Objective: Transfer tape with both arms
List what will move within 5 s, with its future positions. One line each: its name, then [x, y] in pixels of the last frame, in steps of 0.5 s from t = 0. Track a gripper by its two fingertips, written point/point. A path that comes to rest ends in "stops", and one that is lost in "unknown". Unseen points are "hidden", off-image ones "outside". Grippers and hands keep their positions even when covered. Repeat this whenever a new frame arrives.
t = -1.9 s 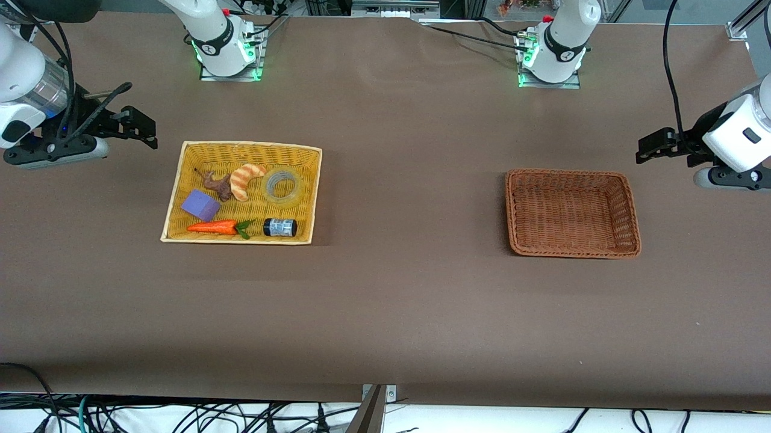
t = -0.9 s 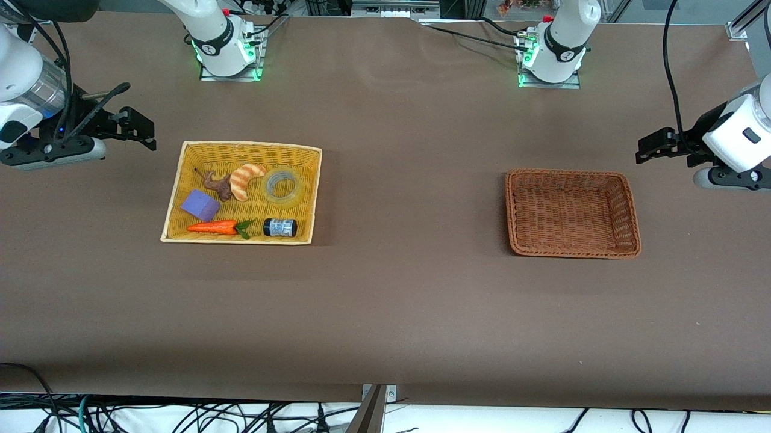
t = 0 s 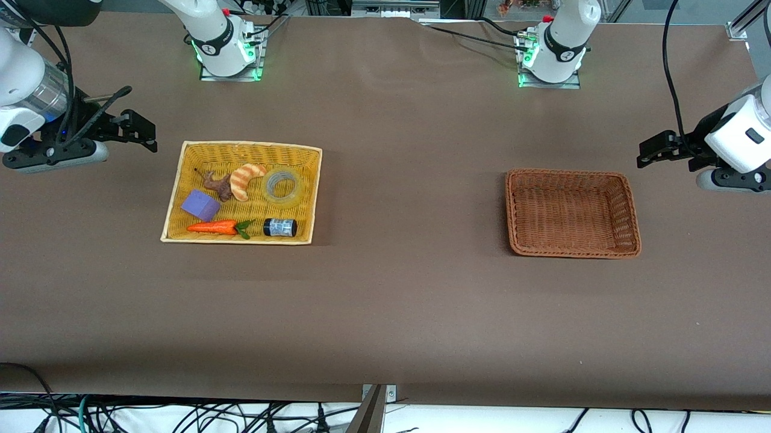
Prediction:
yellow tape roll: [282, 186] [282, 186] [282, 186] [282, 186] [282, 186] [282, 186] [284, 186] [316, 184] [377, 179] [431, 174] [433, 187]
robot's right gripper: [107, 157]/[153, 149] [106, 158]/[152, 150] [112, 160]/[157, 152] [199, 172]/[236, 167] [240, 174]/[271, 171] [250, 184]/[279, 181] [265, 187]/[273, 186] [264, 193]/[272, 193] [335, 176]/[343, 175] [412, 171]/[419, 171] [411, 187]/[422, 189]

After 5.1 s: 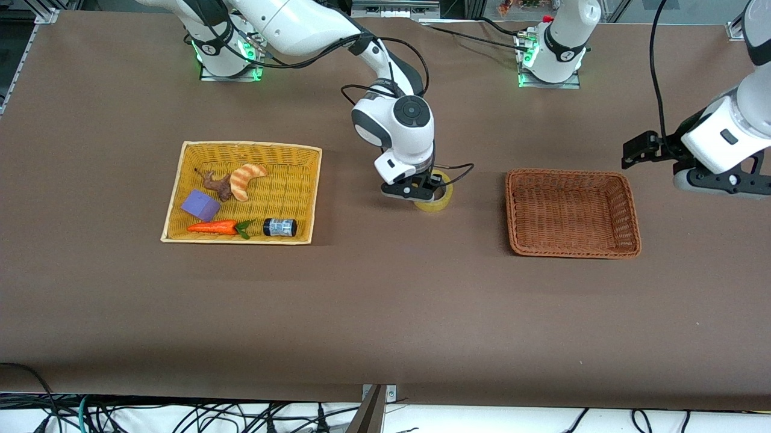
yellow tape roll: [431, 190] [431, 190] [431, 190] [431, 190] [431, 190] [433, 192] [437, 195] [474, 198] [544, 203] [549, 206] [552, 208]
robot's left gripper: [625, 164]/[672, 169] [593, 208]/[633, 213] [499, 218]/[534, 218] [449, 197]/[481, 195] [440, 191]/[471, 188] [436, 191]/[464, 187] [446, 193]/[453, 192] [461, 186]/[469, 185] [556, 207]/[564, 208] [573, 212]/[581, 214] [565, 212]/[573, 214]
robot's right gripper: [407, 191]/[422, 194] [343, 206]/[381, 208] [221, 184]/[267, 178] [106, 142]/[155, 138] [107, 145]/[156, 140] [107, 150]/[155, 145] [96, 151]/[145, 148] stops

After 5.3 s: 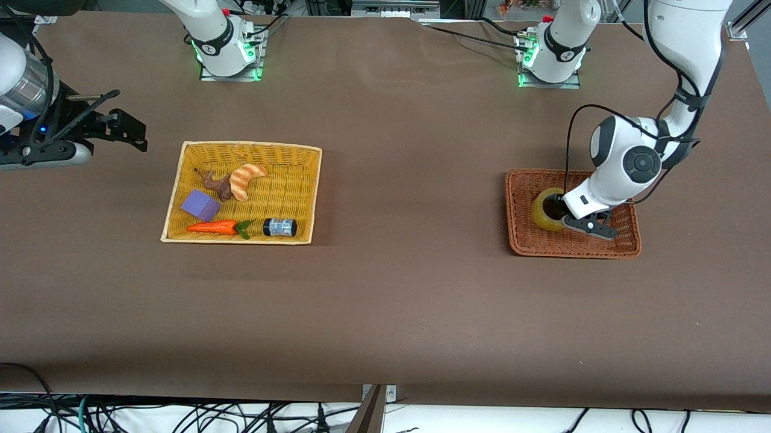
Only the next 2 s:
robot's left gripper: [564, 215]/[572, 217] [568, 216]/[584, 221] [585, 207]/[621, 214] [634, 169]/[681, 169] [655, 126]/[703, 124]

